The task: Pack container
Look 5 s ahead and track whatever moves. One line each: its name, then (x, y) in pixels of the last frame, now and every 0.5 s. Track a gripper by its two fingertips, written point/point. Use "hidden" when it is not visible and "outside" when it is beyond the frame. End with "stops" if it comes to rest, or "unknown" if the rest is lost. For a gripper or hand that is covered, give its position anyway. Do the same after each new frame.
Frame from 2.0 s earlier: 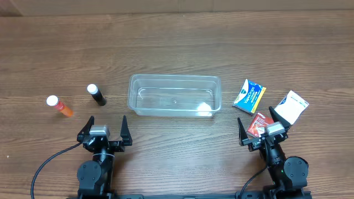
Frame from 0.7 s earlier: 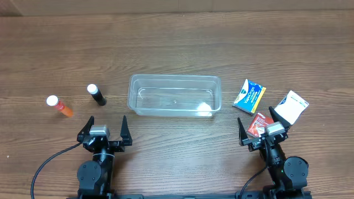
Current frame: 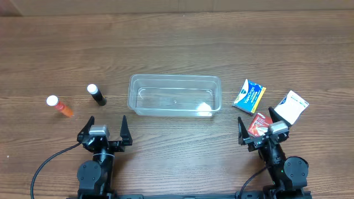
dark bottle with white cap: (97, 95) (97, 95) hidden hidden hidden (97, 95) (97, 95) (97, 95) (98, 89) (110, 66) (141, 83)
robot's left gripper: (94, 118)/(124, 117) (92, 118)/(122, 115) (91, 108)/(122, 103) (91, 101)/(123, 97) (59, 98)/(88, 81) (76, 99)/(98, 86) (87, 95)/(101, 88) (90, 94)/(99, 89) (92, 97)/(97, 94) (111, 57)/(118, 55) (135, 83)/(142, 83)
robot's right gripper: (240, 118)/(269, 109) (245, 113)/(273, 109) (241, 98)/(269, 98) (239, 97)/(268, 99) (257, 95)/(284, 102) stops

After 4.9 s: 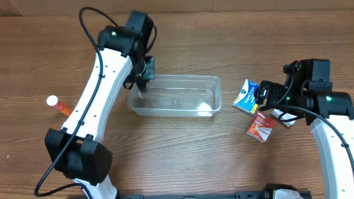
dark bottle with white cap: (141, 82) (142, 87) (142, 91) (142, 92) hidden hidden hidden (138, 99) stops
robot's left gripper: (137, 79)/(144, 79) (138, 84)/(145, 83) (135, 86)/(145, 85) (130, 89)/(148, 88) (135, 100)/(135, 100) (133, 107)/(133, 107) (134, 115)/(134, 115) (135, 88)/(139, 88) (42, 93)/(68, 71) (43, 110)/(66, 89) (51, 111)/(67, 98)

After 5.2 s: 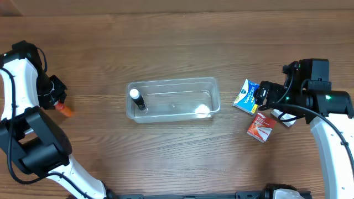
orange tube with white cap: (60, 106) (91, 95) (118, 91) (131, 107) (134, 108) stops
robot's left gripper: (56, 108)/(62, 103) (61, 103)/(66, 99) (119, 92)/(125, 91) (127, 109)/(132, 108) (129, 109)/(135, 108) (129, 111)/(139, 110) (119, 82)/(144, 78) (103, 74)/(136, 68) stops
robot's right gripper: (255, 95)/(282, 102) (255, 95)/(282, 102) (255, 95)/(282, 102) (255, 95)/(282, 102) (255, 95)/(282, 102) (255, 95)/(282, 102) (259, 94)/(286, 103) (254, 81)/(280, 91) (238, 92)/(262, 101) (240, 93)/(264, 102) (242, 97)/(259, 103)

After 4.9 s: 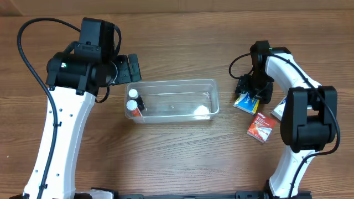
blue and yellow VapoDrops box: (249, 97) (238, 94) (210, 88) (203, 94) (201, 97) (199, 102) stops
white box: (290, 108) (290, 108) (290, 108) (290, 108) (290, 108) (290, 108) (290, 108) (290, 108) (290, 109) (296, 91) (233, 71)
robot's right gripper: (241, 97)/(259, 103) (244, 90)/(261, 94) (201, 79)/(220, 75) (196, 98)/(213, 94) (194, 99)/(214, 94) (201, 84)/(227, 82) (303, 86)/(325, 107) (285, 94)/(307, 110) (278, 107)/(298, 121) (284, 100)/(299, 112) (223, 68)/(243, 70)

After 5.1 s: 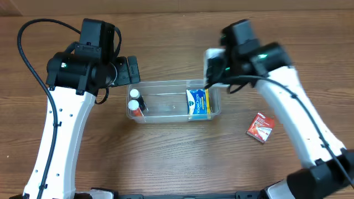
white box: (217, 67) (204, 79) (191, 91) (183, 99) (181, 100) (179, 102) stops
red and white box: (262, 128) hidden hidden hidden hidden hidden (262, 128) (262, 128) (262, 128) (262, 129) (249, 111)
robot's left gripper: (102, 78)/(134, 72) (101, 78)/(134, 72) (53, 87)/(81, 69) (55, 87)/(83, 68) stops
robot's right gripper: (208, 76)/(228, 76) (174, 98)/(193, 97) (173, 97)/(193, 98) (177, 106)/(195, 107) (171, 106)/(188, 106) (170, 110)/(189, 109) (167, 105)/(191, 104) (263, 65)/(287, 84) (257, 116)/(278, 132) (256, 123)/(273, 135) (257, 124)/(270, 133)

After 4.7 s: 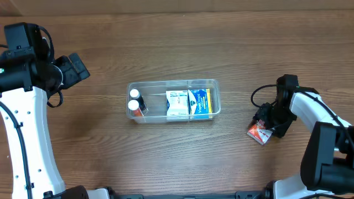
red and white box: (262, 130) (240, 98) (216, 78) (206, 96) (207, 100) stops
robot's left gripper: (55, 88)/(84, 71) (55, 88)/(84, 71) (55, 89)/(84, 71) (55, 89)/(84, 71) (56, 90)/(84, 72) (71, 77)/(102, 67) (85, 67)/(117, 64) (80, 72)/(114, 70) (82, 115)/(116, 114) stops
robot's right gripper: (256, 124)/(271, 133) (258, 116)/(271, 125) (203, 70)/(221, 69) (197, 94)/(214, 91) (195, 99)/(215, 95) (202, 58)/(232, 57) (238, 45)/(267, 51) (263, 52)/(295, 63) (253, 100)/(285, 101) (246, 103)/(276, 103) (256, 104)/(289, 104)

